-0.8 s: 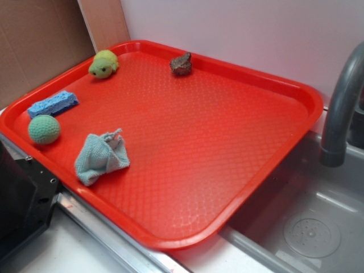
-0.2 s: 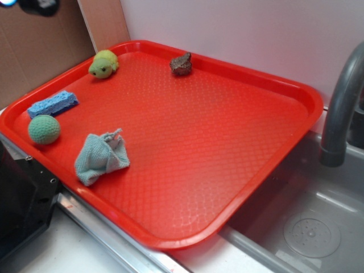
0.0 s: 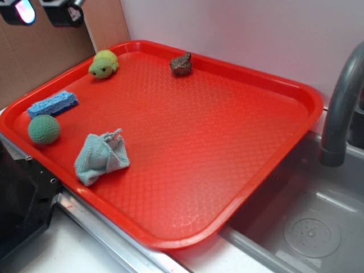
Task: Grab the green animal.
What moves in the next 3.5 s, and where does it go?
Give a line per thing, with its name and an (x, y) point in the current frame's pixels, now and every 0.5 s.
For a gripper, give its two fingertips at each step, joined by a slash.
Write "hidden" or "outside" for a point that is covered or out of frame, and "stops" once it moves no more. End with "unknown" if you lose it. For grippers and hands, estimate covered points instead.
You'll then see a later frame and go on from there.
green plush turtle: (104, 64) (104, 64) (104, 64) (104, 64) (101, 63) (92, 55) (70, 36) (68, 28)
robot's right gripper: (25, 23)/(65, 26) (39, 37)/(80, 39) (47, 45)/(87, 47) (81, 68)/(118, 64) (91, 72)/(124, 69) (86, 66)/(111, 66) (61, 50)/(85, 56) (65, 52)/(84, 60)

